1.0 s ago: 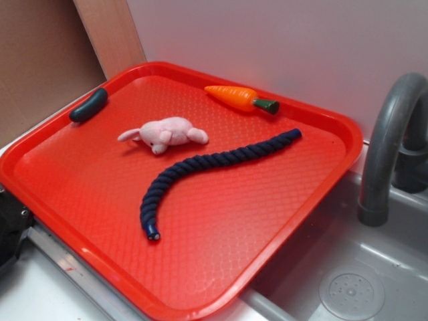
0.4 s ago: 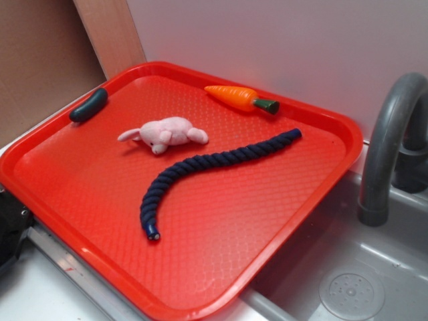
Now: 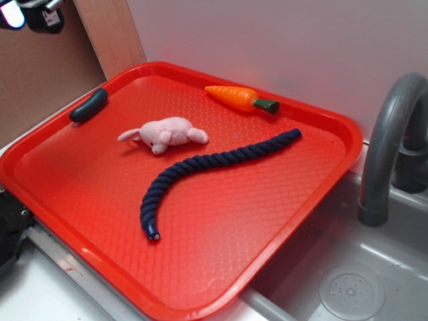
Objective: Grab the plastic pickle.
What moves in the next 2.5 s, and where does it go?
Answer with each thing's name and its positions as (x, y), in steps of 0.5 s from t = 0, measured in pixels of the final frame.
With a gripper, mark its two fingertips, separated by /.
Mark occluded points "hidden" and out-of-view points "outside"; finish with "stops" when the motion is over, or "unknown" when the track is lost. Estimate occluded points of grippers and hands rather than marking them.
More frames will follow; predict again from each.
dark green plastic pickle: (90, 106) (90, 106) (90, 106) (91, 107) (92, 107) (80, 82)
robot's right gripper: (15, 31)/(45, 37) (40, 69)/(66, 78) (67, 93)/(91, 106) (76, 109)/(94, 122) (79, 110)/(93, 120) (67, 80)/(82, 90)

